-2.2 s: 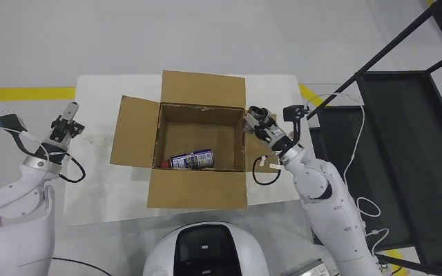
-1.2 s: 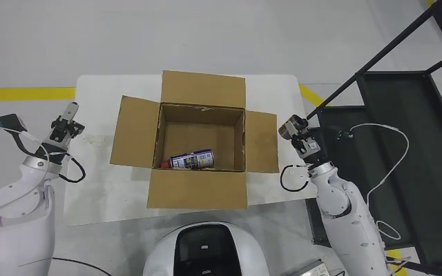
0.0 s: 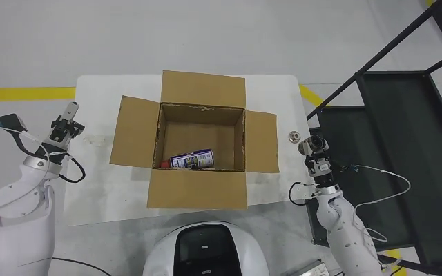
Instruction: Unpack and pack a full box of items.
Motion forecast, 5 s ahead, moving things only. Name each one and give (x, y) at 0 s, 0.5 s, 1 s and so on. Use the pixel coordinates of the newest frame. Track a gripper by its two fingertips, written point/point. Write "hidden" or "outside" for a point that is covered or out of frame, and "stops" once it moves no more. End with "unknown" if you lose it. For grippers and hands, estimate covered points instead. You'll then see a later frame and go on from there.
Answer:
short metal pipe: (310, 146) (306, 148) (302, 150) (299, 154) (298, 160) stops
robot's right gripper: (303, 141)/(312, 139) (295, 147)/(305, 144) (294, 146)/(304, 145) (291, 148)/(301, 147) (284, 153)/(312, 150) (290, 147)/(323, 136) (286, 142)/(321, 127) (286, 142)/(321, 127) (262, 142)/(295, 109) (248, 148)/(274, 111) (238, 153)/(258, 109)

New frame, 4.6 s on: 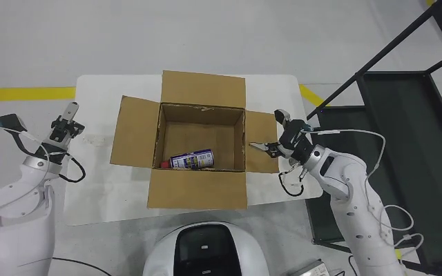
blue spray can with red cap: (188, 160) (188, 160) (188, 160) (188, 160) (188, 160) (188, 160) (188, 161) (188, 161) (200, 153) (205, 154) (205, 161)
robot's right gripper: (248, 148)/(274, 111) (231, 157)/(245, 111) (213, 164)/(220, 122) (209, 164)/(214, 120) (197, 163)/(193, 124) (197, 165)/(192, 129) (199, 172)/(192, 138) (201, 168)/(198, 146) (211, 157)/(210, 144) (216, 162)/(217, 144) (208, 174)/(208, 140)

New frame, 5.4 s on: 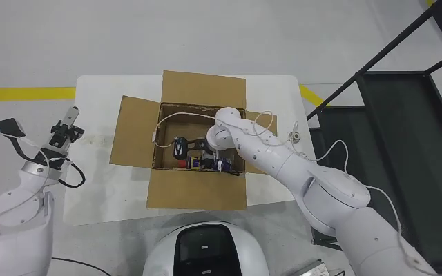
blue spray can with red cap: (205, 164) (206, 165) (212, 157) (212, 153) (209, 150) (206, 147) (202, 144) (197, 141) (197, 139) stops
robot's right gripper: (200, 176)/(201, 142) (199, 177)/(201, 144) (200, 163)/(201, 149) (203, 162)/(205, 149) (200, 161)/(202, 147) (189, 151)/(190, 135) (202, 151)/(204, 136) (201, 151)/(203, 139) (194, 163)/(199, 124) (189, 156)/(193, 123) (187, 148)/(187, 128)

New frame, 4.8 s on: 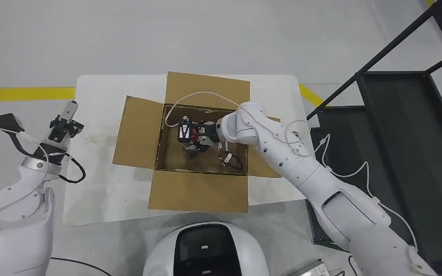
blue spray can with red cap: (197, 137) (203, 137) (235, 136) (235, 136) (256, 132) (284, 135) (312, 137) (313, 164) (303, 172) stops
robot's left gripper: (76, 117)/(74, 103) (81, 114)/(78, 101) (84, 113)/(84, 100) (90, 119)/(90, 109) stops
robot's right gripper: (187, 150)/(188, 132) (199, 148)/(200, 126) (233, 147)/(240, 125) (233, 147)/(240, 125) (254, 142)/(262, 121) (309, 144)/(321, 127) (310, 144)/(321, 127) (308, 182)/(317, 167) (299, 177)/(309, 165) (296, 183)/(315, 162) (300, 190)/(322, 164)

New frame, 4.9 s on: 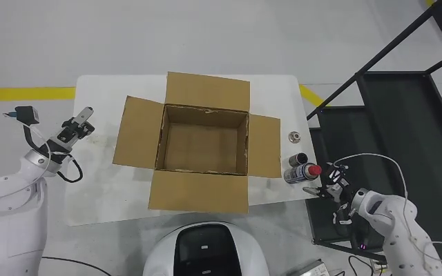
blue spray can with red cap: (302, 173) (310, 168) (318, 163) (317, 155) (311, 151) (300, 148) (267, 147) (249, 148) (236, 152) (224, 150) (226, 158)
robot's right gripper: (302, 191)/(325, 165) (294, 185)/(313, 161) (304, 178)/(312, 165) (317, 163)/(326, 146) (307, 158)/(316, 141) (304, 157)/(313, 139) (258, 167)/(262, 143) (245, 163)/(249, 139) (236, 170)/(238, 147) (222, 162)/(224, 141) (218, 168)/(219, 149)

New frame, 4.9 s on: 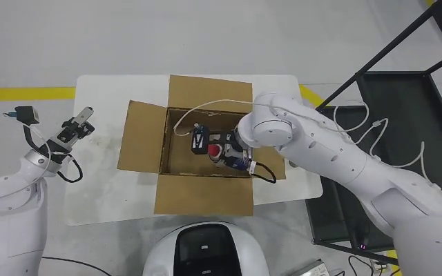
short metal pipe: (298, 160) hidden (298, 160) (298, 160) (298, 160) (298, 160) (298, 160) (297, 160) (297, 160) (307, 142) (271, 134)
blue spray can with red cap: (228, 156) (218, 168) stops
robot's right gripper: (218, 167)/(219, 147) (210, 180)/(210, 140) (223, 169)/(224, 124) (267, 168)/(283, 126) (268, 168)/(283, 127) (291, 169)/(312, 144) (287, 170)/(308, 151) (286, 167)/(308, 152) (290, 161)/(298, 156) (301, 146)/(308, 139) (266, 139)/(272, 131)

